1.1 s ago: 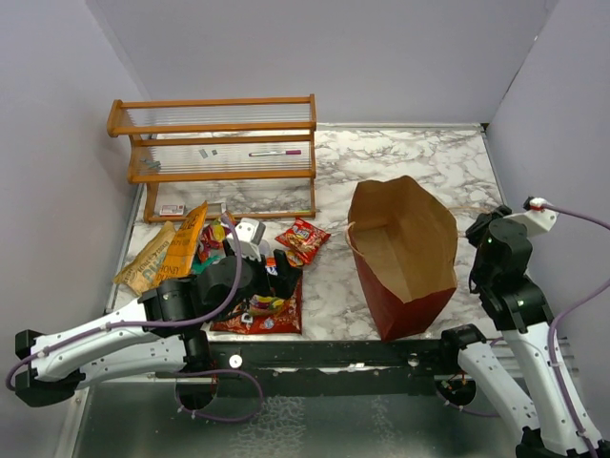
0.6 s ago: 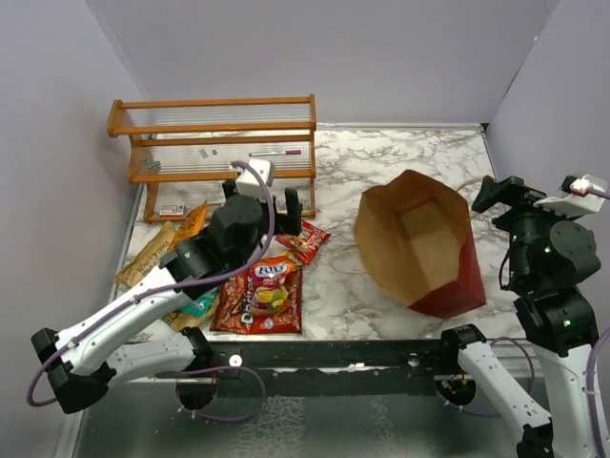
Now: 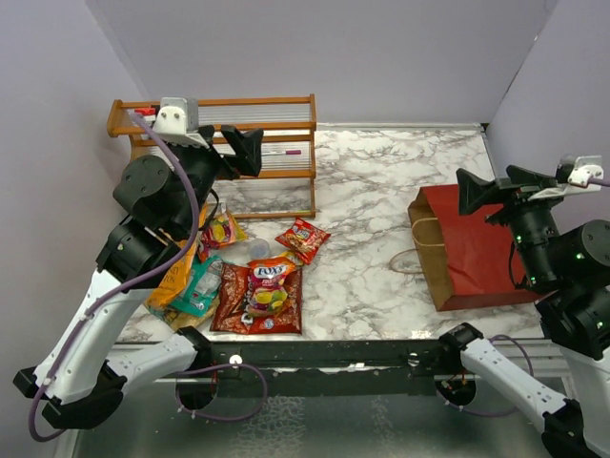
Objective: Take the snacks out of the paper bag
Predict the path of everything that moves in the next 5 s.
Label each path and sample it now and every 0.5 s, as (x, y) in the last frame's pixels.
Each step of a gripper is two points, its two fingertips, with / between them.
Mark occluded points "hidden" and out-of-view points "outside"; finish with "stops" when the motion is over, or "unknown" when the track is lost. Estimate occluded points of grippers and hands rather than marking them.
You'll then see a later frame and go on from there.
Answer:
red paper bag: (478, 246) (478, 246) (478, 246) (474, 247) (453, 249) (402, 250) (406, 246) (420, 240) stops
robot's left gripper: (216, 125)/(261, 129) (240, 170)/(278, 177) (231, 180)/(269, 188) (230, 184)/(267, 194) (232, 184)/(270, 194) (232, 187)/(269, 196) (232, 190)/(269, 198) (242, 195)/(276, 202) (241, 196)/(275, 203) (244, 195)/(278, 202) (229, 129)/(274, 136)
robot's right gripper: (459, 167)/(505, 164) (406, 215)/(442, 206) (392, 238)/(424, 233) (389, 249)/(406, 247) (395, 230)/(396, 230) (389, 194)/(389, 194) (425, 181)/(426, 181) (431, 173)/(431, 173) (430, 168)/(449, 171) (432, 157)/(475, 159) (438, 154)/(480, 139)

